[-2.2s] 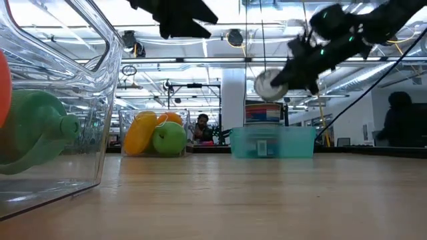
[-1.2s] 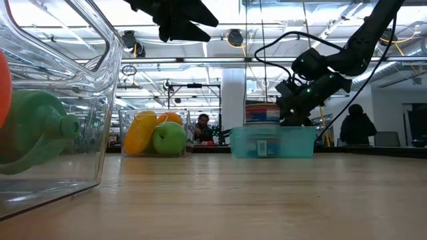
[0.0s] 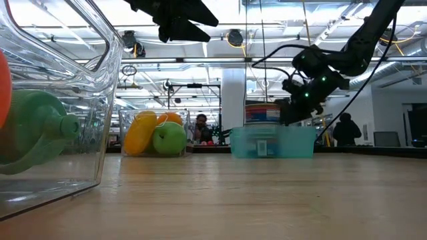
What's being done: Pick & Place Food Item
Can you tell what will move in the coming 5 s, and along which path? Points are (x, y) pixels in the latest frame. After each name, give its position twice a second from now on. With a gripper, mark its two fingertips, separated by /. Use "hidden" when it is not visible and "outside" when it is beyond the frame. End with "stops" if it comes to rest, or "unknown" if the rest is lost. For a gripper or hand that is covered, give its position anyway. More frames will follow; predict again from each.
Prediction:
robot's left gripper: (211, 39)/(218, 24) (207, 34)/(213, 20) (204, 41)/(210, 26) (169, 12)/outside (113, 26)/(108, 11) (108, 60)/(104, 47) (107, 57)/(96, 43) (102, 63)/(85, 47) (103, 65)/(88, 49) stops
robot's right gripper: (277, 126)/(286, 125) (271, 125)/(279, 125) (258, 131)/(264, 131) (267, 99)/(273, 104) (311, 65)/(315, 73) (334, 45)/(332, 57) (335, 40)/(327, 54) (342, 49)/(329, 60) (345, 51)/(331, 61) (350, 69)/(334, 75) (350, 70)/(334, 76)

